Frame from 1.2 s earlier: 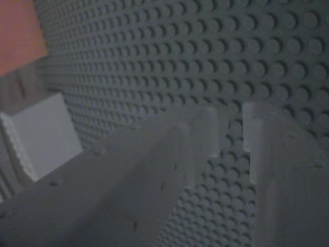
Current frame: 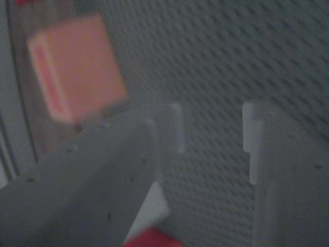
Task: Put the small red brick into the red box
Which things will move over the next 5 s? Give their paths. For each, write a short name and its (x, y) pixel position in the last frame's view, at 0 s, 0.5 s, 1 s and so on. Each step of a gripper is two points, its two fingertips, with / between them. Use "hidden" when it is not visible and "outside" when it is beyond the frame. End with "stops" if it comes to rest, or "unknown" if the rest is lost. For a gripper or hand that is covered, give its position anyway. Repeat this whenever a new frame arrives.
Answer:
small red brick: hidden (247, 13) (240, 37) (229, 77) (217, 117) (216, 129) (216, 133) (217, 138) (217, 139) hidden hidden
robot gripper: (183, 114)/(248, 117) (171, 113)/(248, 117) (163, 113)/(248, 117) (160, 114)/(248, 117) (156, 114)/(248, 116) (165, 115)/(248, 117) (176, 115)/(248, 117) (188, 115)/(248, 117) (190, 115)/(248, 117) (206, 116)/(248, 116) (225, 117)/(248, 117)

